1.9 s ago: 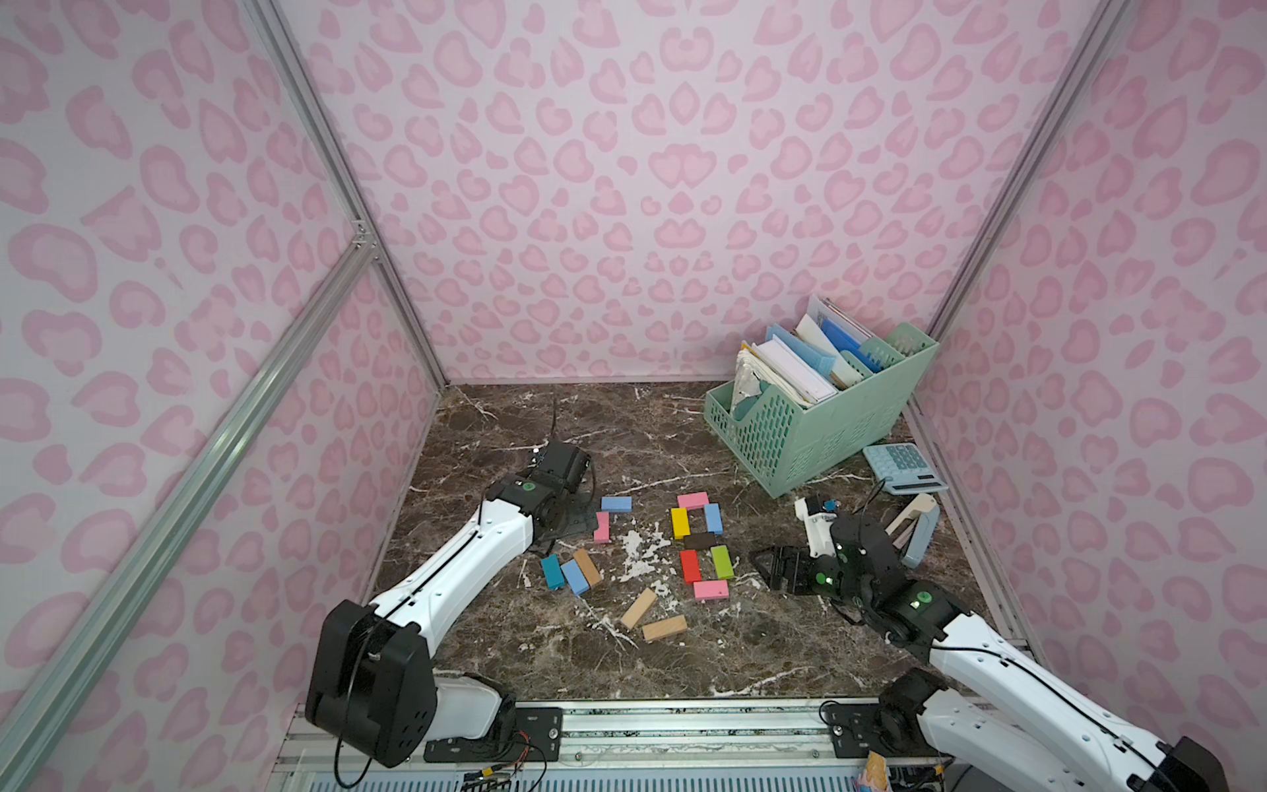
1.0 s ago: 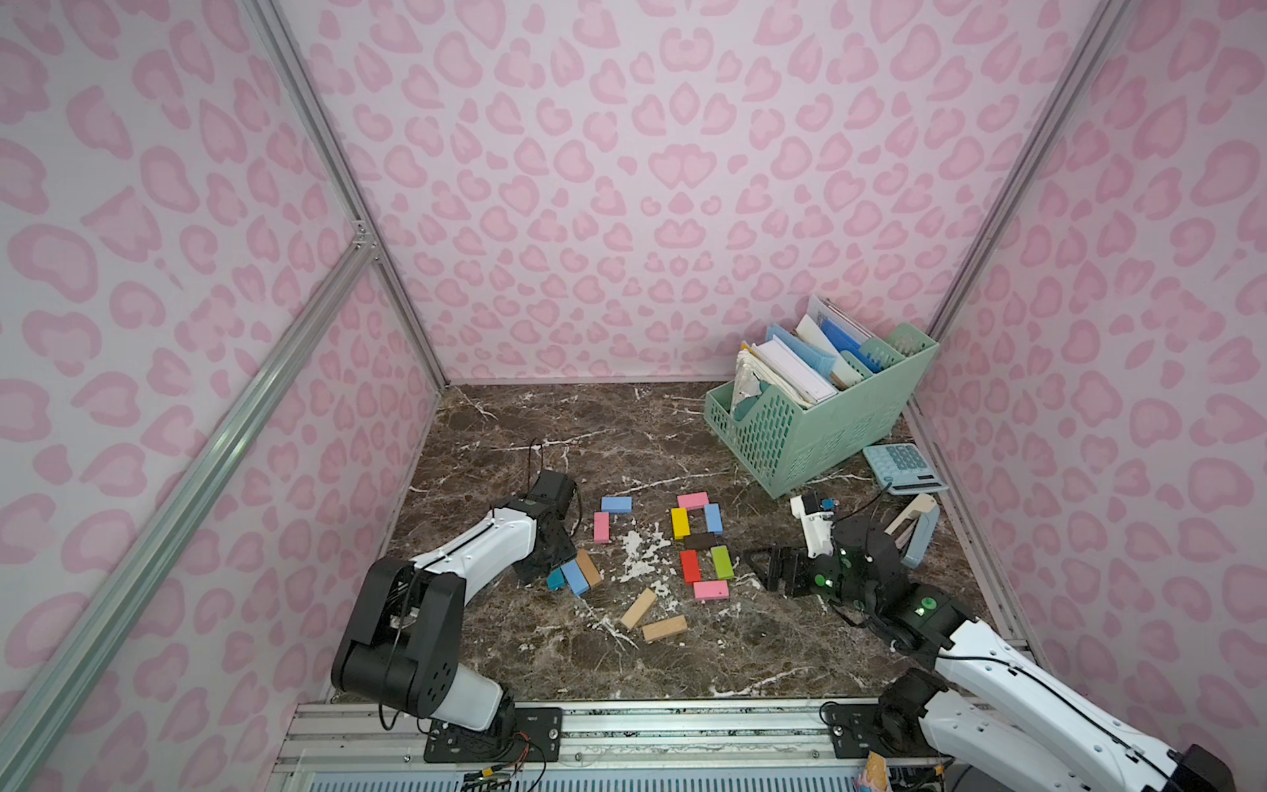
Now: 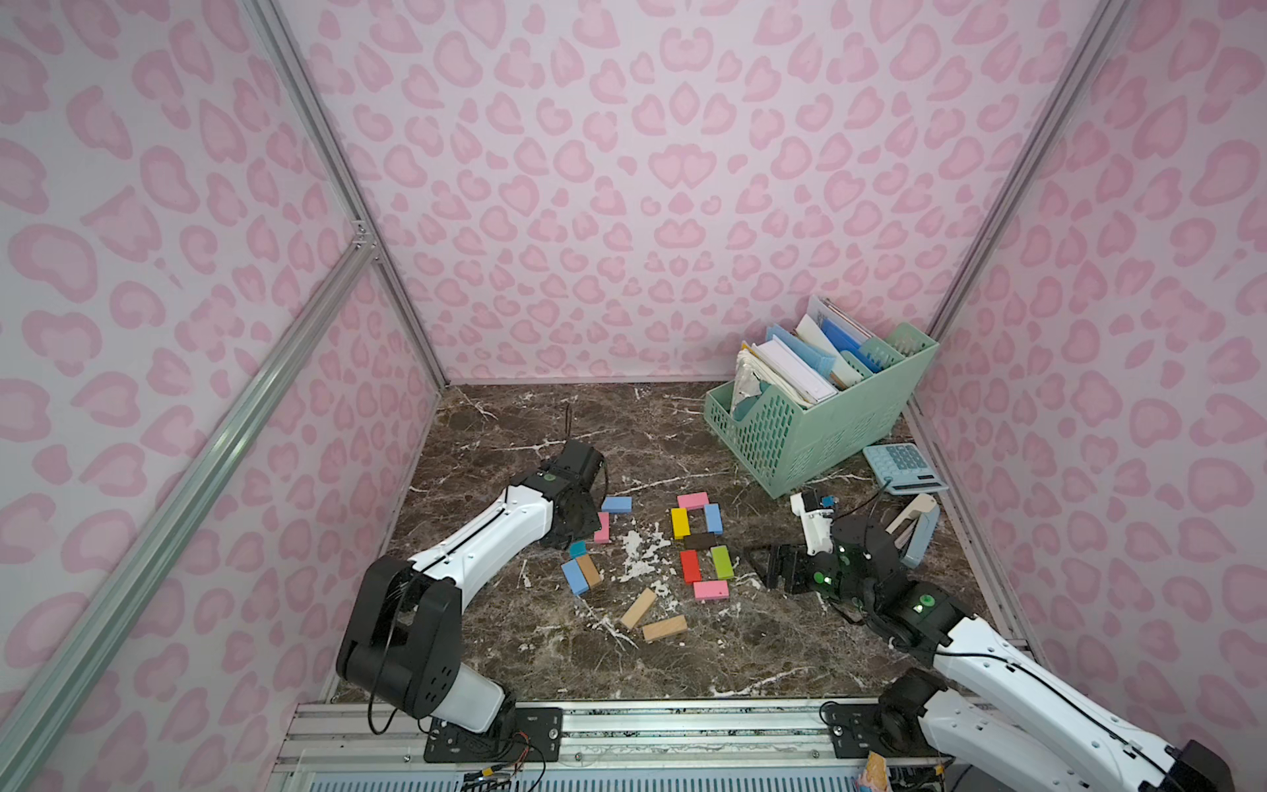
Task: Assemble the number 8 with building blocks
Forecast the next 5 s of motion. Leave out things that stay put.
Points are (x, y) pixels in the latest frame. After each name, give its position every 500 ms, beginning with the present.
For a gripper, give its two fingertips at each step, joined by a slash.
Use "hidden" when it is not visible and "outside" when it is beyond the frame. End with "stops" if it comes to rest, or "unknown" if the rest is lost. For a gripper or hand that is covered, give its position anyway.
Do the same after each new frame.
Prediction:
teal block: (576, 543) (622, 538) (635, 535) (637, 530) stops
robot's left gripper: (567, 533)/(581, 528) (619, 530)/(633, 528) (629, 526)/(642, 525) (628, 522)/(641, 520) (627, 519)/(640, 518) (626, 519)/(641, 517) (617, 517)/(646, 514) (590, 501)/(632, 495) (539, 548)/(587, 536) (542, 575)/(584, 558) (552, 582)/(580, 568)
robot's right gripper: (743, 552)/(778, 549) (747, 551)/(782, 548) (748, 552)/(783, 549) (748, 553)/(783, 550) (748, 554)/(783, 551) (748, 554)/(783, 551) (748, 554)/(783, 551) (748, 551)/(783, 548) (723, 561)/(758, 554) (684, 582)/(720, 563) (666, 588)/(702, 564)

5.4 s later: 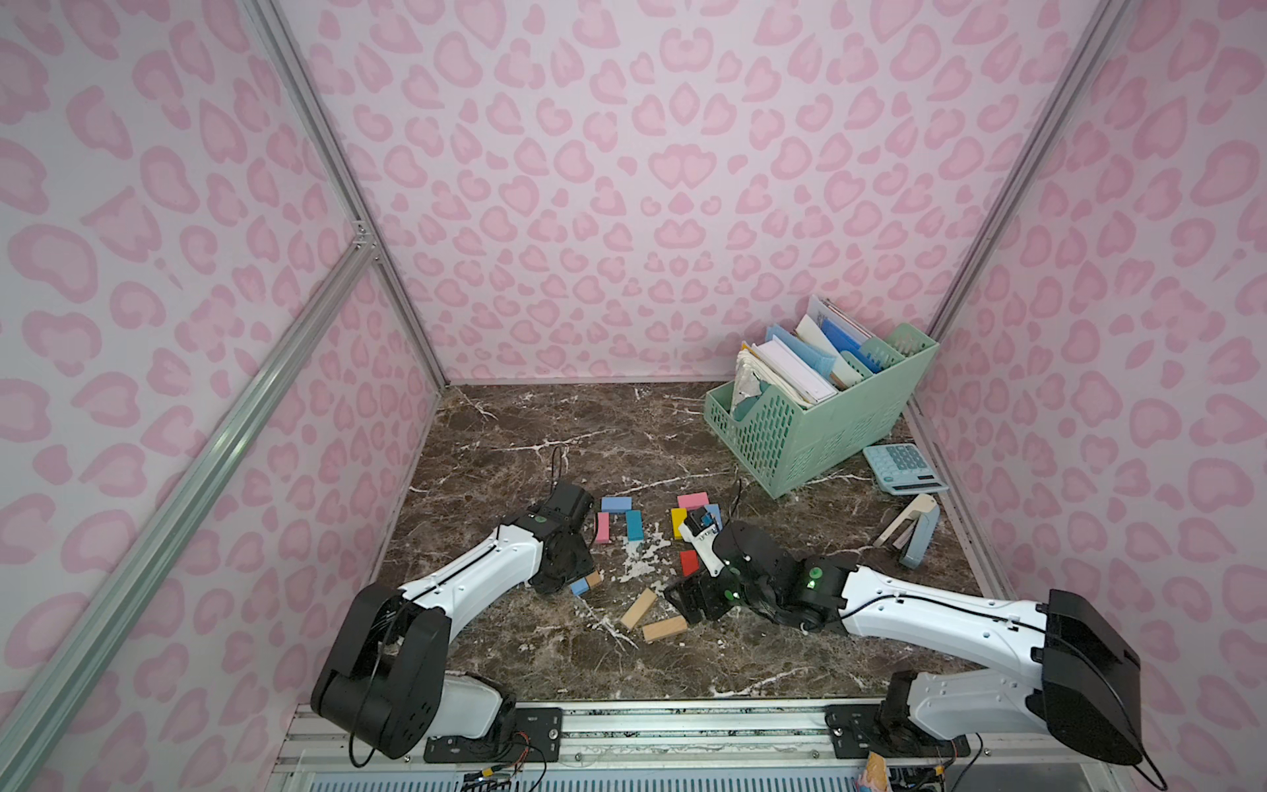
light blue block: (574, 576) (574, 576) (573, 576) (578, 569) (588, 555) (609, 545) (629, 562) (631, 566) (631, 566) hidden hidden
robot's left gripper: (557, 580)/(582, 567) (562, 580)/(581, 571) (560, 580)/(582, 569) (563, 580)/(581, 571) (563, 568)/(574, 562) (605, 541)/(619, 540) (627, 559)/(639, 562) (617, 552)/(648, 560) (570, 509)/(624, 511) (499, 507)/(559, 500) (485, 515)/(546, 512)
robot's right gripper: (665, 594)/(701, 569) (667, 595)/(703, 570) (667, 595)/(703, 570) (666, 598)/(702, 573) (667, 599)/(702, 574) (694, 580)/(732, 558) (728, 568)/(767, 553) (732, 582)/(769, 552) (684, 582)/(713, 537) (624, 587)/(641, 541) (627, 579)/(641, 537)

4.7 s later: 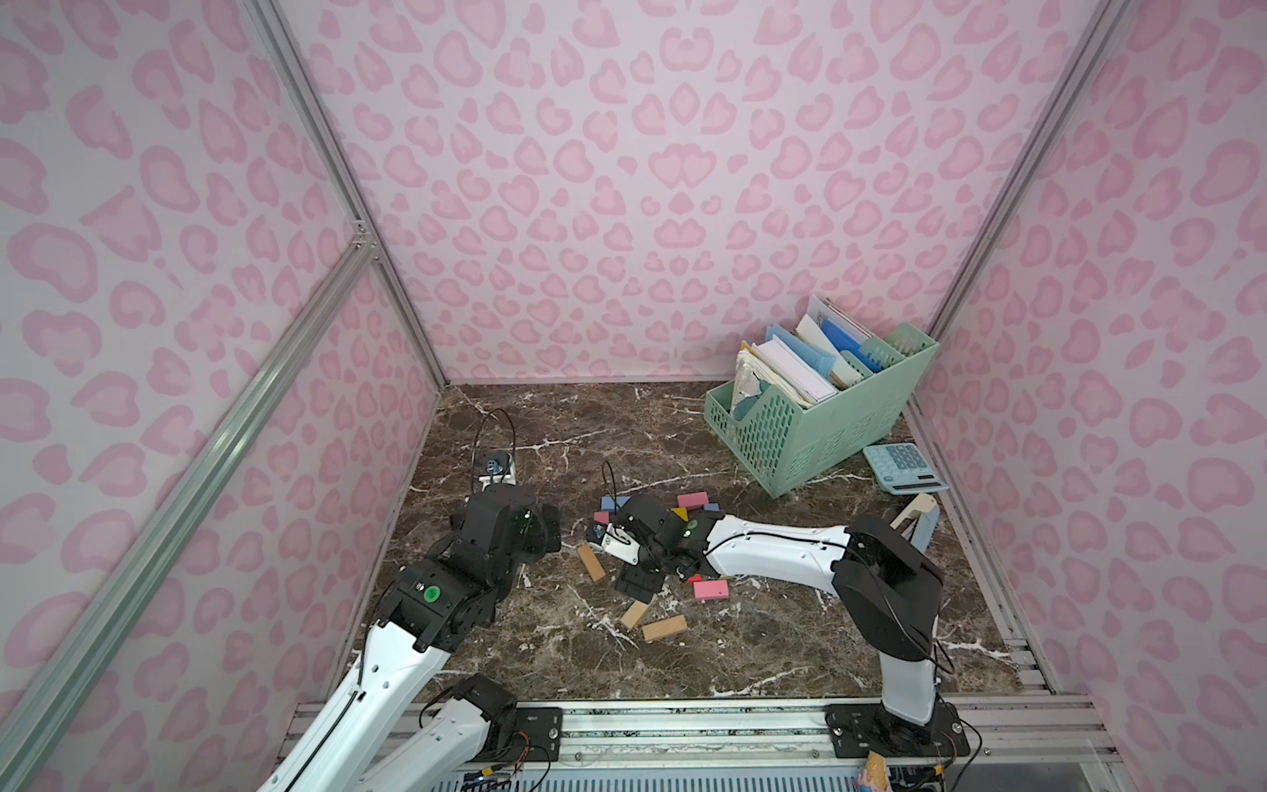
robot's left gripper: (487, 511)/(548, 507) (485, 514)/(546, 511) (486, 514)/(547, 512) (486, 515)/(546, 513) (485, 515)/(546, 512) (484, 515)/(545, 513) (483, 515)/(544, 512) (469, 514)/(532, 509) (457, 515)/(521, 507) stops
robot's right gripper: (622, 585)/(638, 540) (627, 579)/(640, 540) (628, 581)/(640, 545) (623, 584)/(637, 558) (606, 575)/(634, 561) (587, 559)/(617, 551) (592, 556)/(623, 548) stops

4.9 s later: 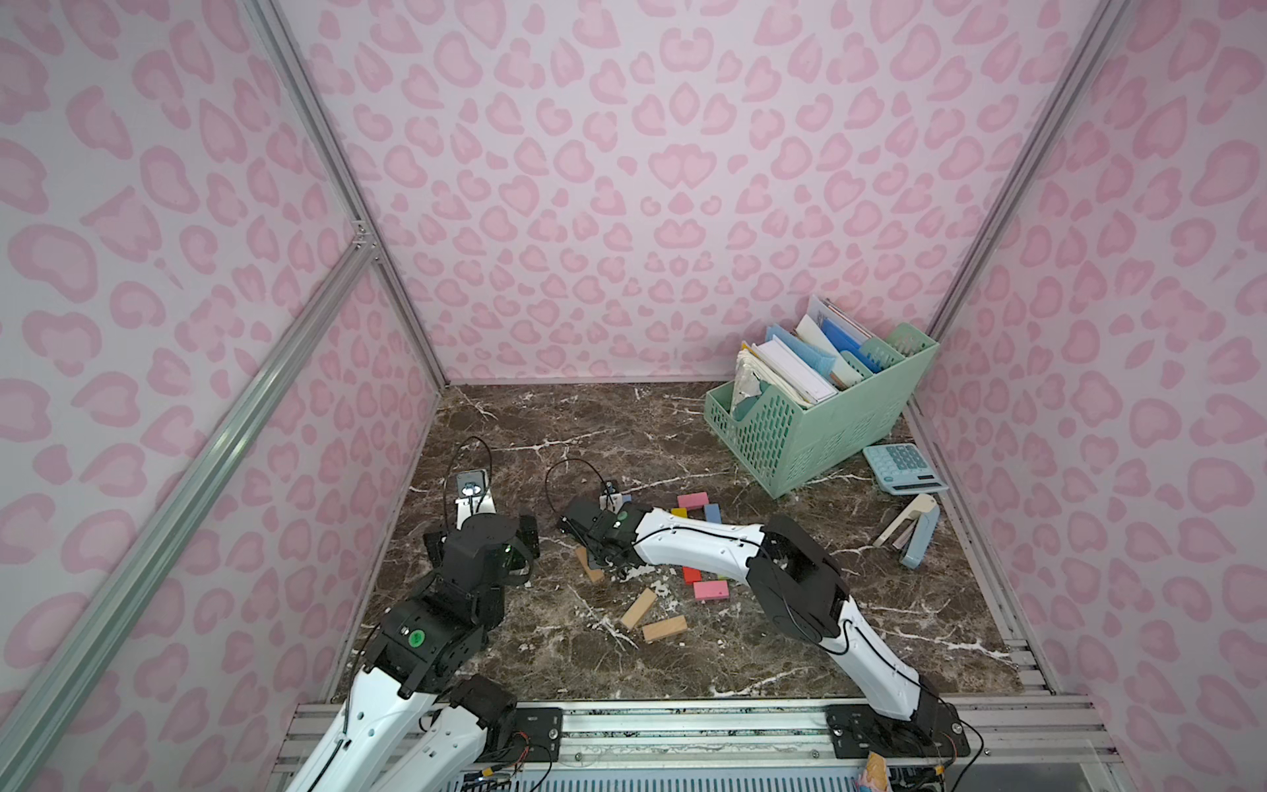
robot's left gripper: (457, 516)/(521, 508) (457, 516)/(521, 508) (457, 516)/(522, 508) (458, 516)/(522, 508) (458, 516)/(522, 508) (458, 516)/(522, 508) (458, 516)/(522, 509) (458, 516)/(522, 509) (456, 516)/(521, 508) (478, 528)/(536, 516) (535, 575)/(571, 562)
robot's right gripper: (599, 549)/(629, 545) (595, 553)/(626, 549) (601, 552)/(631, 548) (599, 552)/(638, 547) (599, 551)/(635, 546) (602, 549)/(633, 546) (602, 548)/(633, 545) (603, 545)/(635, 543) (594, 537)/(635, 535) (638, 514)/(682, 515) (697, 513)/(736, 517)

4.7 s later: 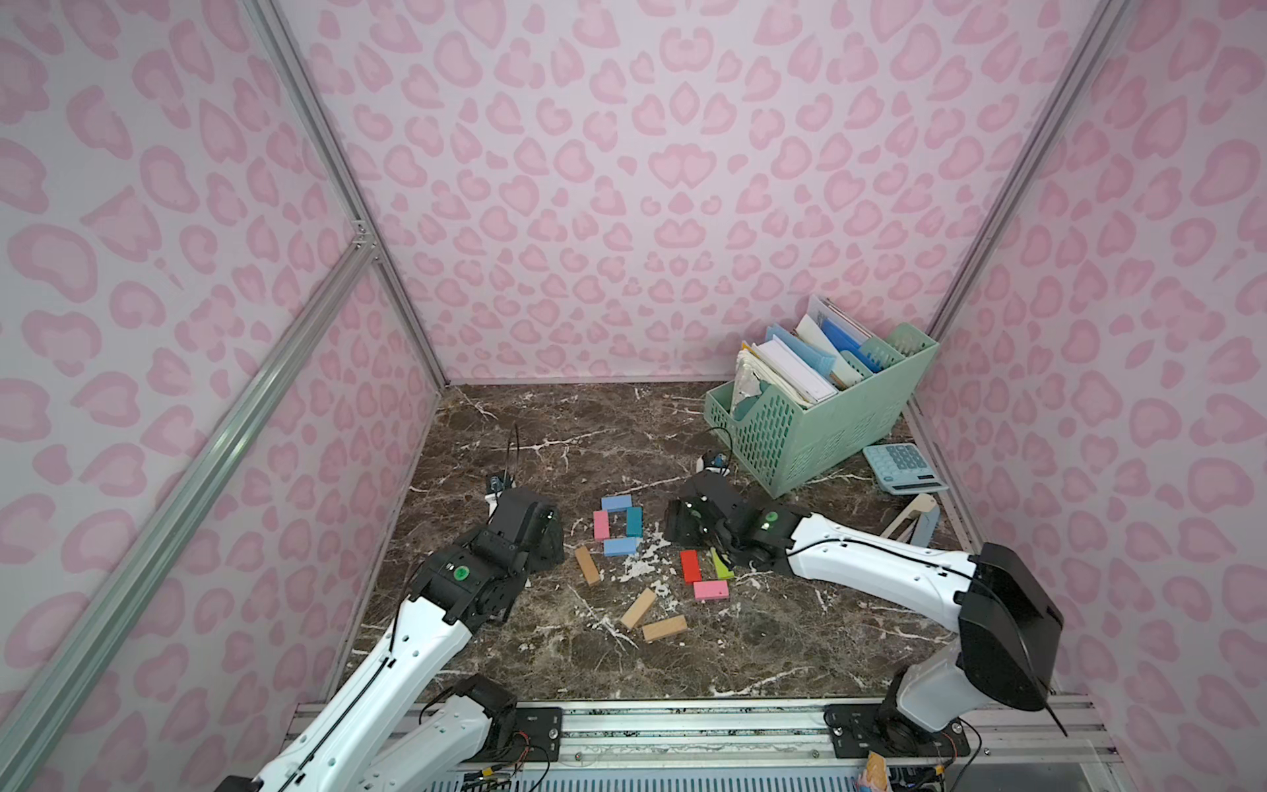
robot's left gripper: (502, 544)/(549, 532) (546, 574)/(581, 561) (571, 573)/(598, 562) (580, 571)/(595, 566) (589, 582)/(601, 580) (594, 582)/(606, 581) (596, 579)/(607, 578) (592, 580)/(611, 578) (587, 566)/(617, 561) (606, 579)/(639, 583) (626, 594)/(651, 601)
robot's right gripper: (665, 515)/(708, 517) (710, 512)/(747, 516) (723, 507)/(756, 510) (723, 511)/(755, 514) (721, 513)/(753, 516) (720, 515)/(752, 518) (720, 516)/(751, 519) (718, 517)/(750, 519) (717, 520)/(748, 521) (734, 526)/(766, 528) (744, 527)/(776, 529)

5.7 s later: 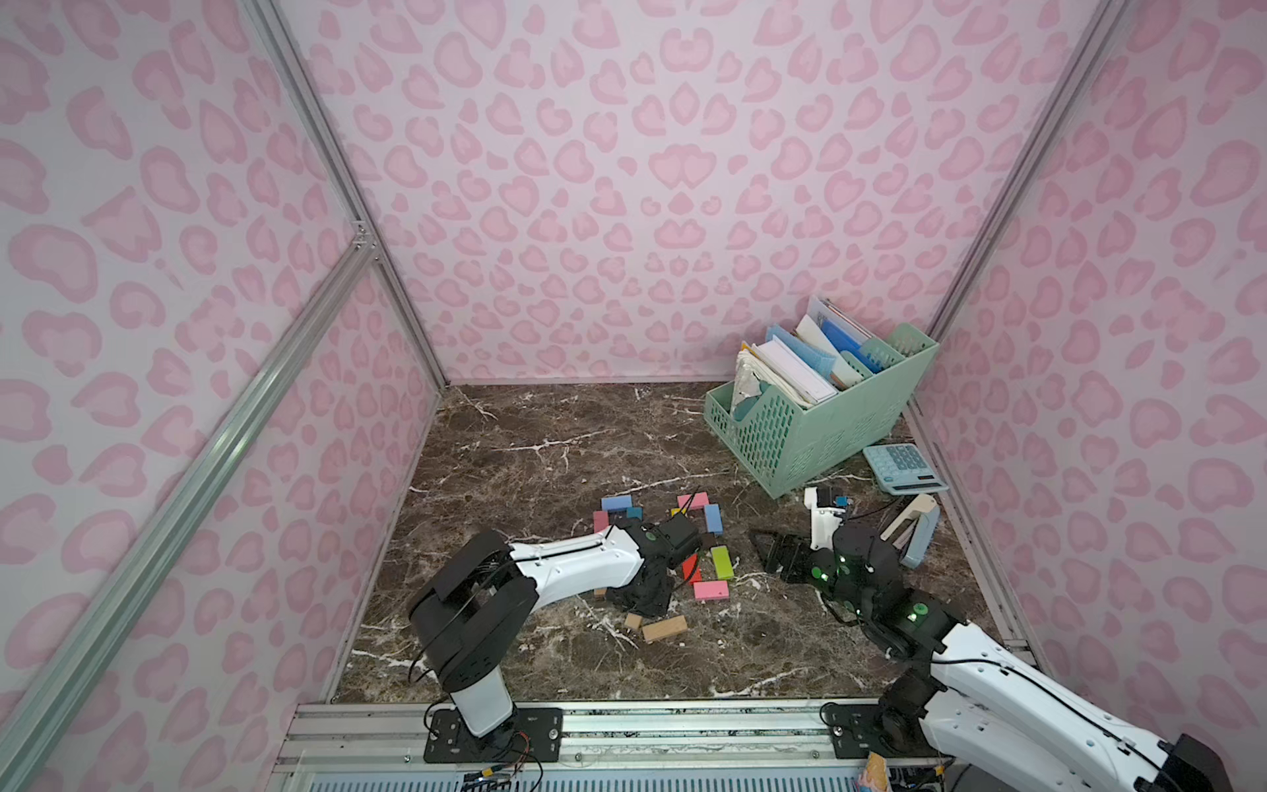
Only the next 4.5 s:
tan wooden block: (639, 608) (645, 594) hidden hidden (641, 581) stops
robot's left gripper: (634, 605)/(647, 609) (641, 588)/(651, 589) (638, 579)/(648, 579) (635, 579)/(645, 578) stops

